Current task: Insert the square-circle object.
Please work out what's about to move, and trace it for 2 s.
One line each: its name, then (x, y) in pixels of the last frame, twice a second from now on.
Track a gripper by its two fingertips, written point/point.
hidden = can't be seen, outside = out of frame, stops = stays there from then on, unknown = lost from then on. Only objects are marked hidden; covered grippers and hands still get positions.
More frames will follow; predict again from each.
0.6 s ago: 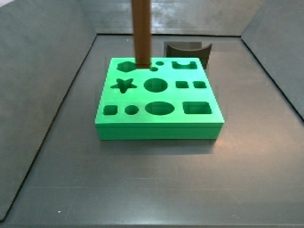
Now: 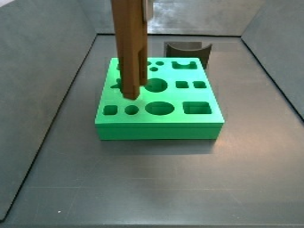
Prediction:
brown square-circle peg: (130, 40) (125, 54) (123, 59) (119, 63) (117, 66)
robot gripper: (150, 20)/(130, 18) (144, 41)/(128, 37) (139, 49)/(130, 42) (133, 55)/(129, 46) (129, 58)/(129, 49)

